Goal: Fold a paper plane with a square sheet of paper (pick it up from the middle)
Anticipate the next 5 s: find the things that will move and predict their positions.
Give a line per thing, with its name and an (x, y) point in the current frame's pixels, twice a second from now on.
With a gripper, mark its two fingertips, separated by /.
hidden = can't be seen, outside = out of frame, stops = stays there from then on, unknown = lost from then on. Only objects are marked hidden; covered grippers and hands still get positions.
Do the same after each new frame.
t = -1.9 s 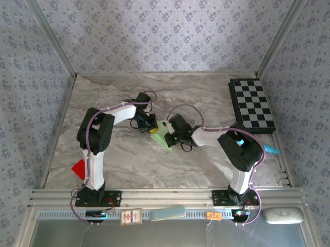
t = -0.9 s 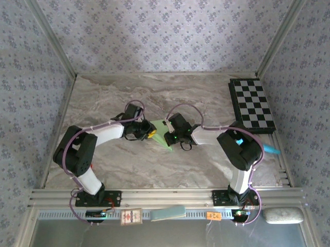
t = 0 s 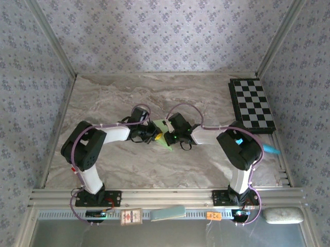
robot's right gripper: (167, 137)/(167, 137) (167, 137)/(167, 137) (166, 137)/(167, 137) (166, 137)/(166, 137) (165, 134)/(167, 134) (164, 133)/(166, 133) (165, 144)/(165, 144) (166, 146)/(166, 146) (166, 146)/(166, 146) (166, 147)/(166, 147) (164, 144)/(165, 144)

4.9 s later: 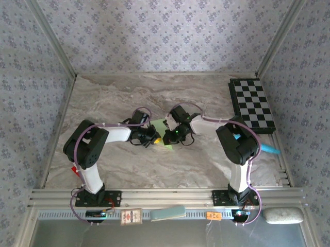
robot's left gripper: (160, 140)/(160, 140) (160, 140)/(160, 140) (160, 140)/(160, 140) (160, 140)/(160, 140) (160, 139)/(160, 139) (163, 136)/(163, 136) (164, 141)/(164, 141) (162, 142)/(162, 142) (148, 135)/(148, 135) (155, 132)/(155, 132) (157, 138)/(157, 138)
robot's right gripper: (165, 144)/(165, 144) (165, 146)/(166, 146) (168, 150)/(169, 150) (170, 145)/(170, 145) stops

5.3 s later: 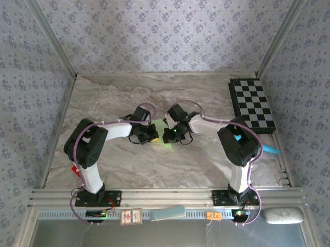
robot's left gripper: (157, 138)/(157, 138) (157, 138)/(157, 138) (158, 139)/(158, 139) (158, 139)/(158, 139) (152, 128)/(157, 123) (151, 137)/(155, 132) (153, 138)/(156, 134) (156, 136)/(158, 134) (157, 135)/(160, 133) (158, 134)/(158, 133) (153, 128)/(153, 128)
robot's right gripper: (165, 142)/(165, 142) (162, 142)/(162, 142) (166, 147)/(166, 147) (174, 151)/(174, 151) (166, 138)/(168, 137) (168, 142)/(170, 142) (168, 142)/(170, 142) (168, 142)/(170, 142) (169, 142)/(171, 141) (168, 139)/(172, 139) (166, 123)/(175, 120)

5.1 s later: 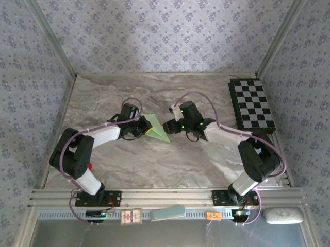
green folded paper: (155, 128) (152, 129) (150, 131) (148, 132) (146, 133) (148, 134) stops
robot's left gripper: (151, 128)/(152, 128) (149, 132)/(150, 131) (149, 131)/(150, 130) (149, 131)/(150, 130) (138, 126)/(141, 120) (141, 134)/(143, 130) (146, 135)/(148, 133) (147, 136)/(150, 133) stops
robot's right gripper: (164, 126)/(172, 122) (155, 138)/(161, 131) (156, 139)/(160, 133) (158, 138)/(159, 136) (158, 138)/(158, 137) stops

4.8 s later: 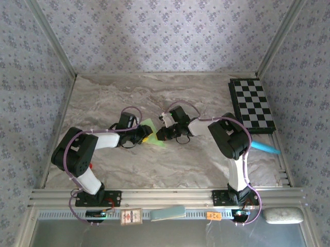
robot's left gripper: (148, 137)/(152, 133) (148, 137)/(152, 133) (148, 137)/(153, 133) (148, 137)/(153, 133) (148, 137)/(153, 133) (148, 137)/(154, 131) (147, 128)/(152, 124) (152, 130)/(154, 128) (154, 132)/(155, 131) stops

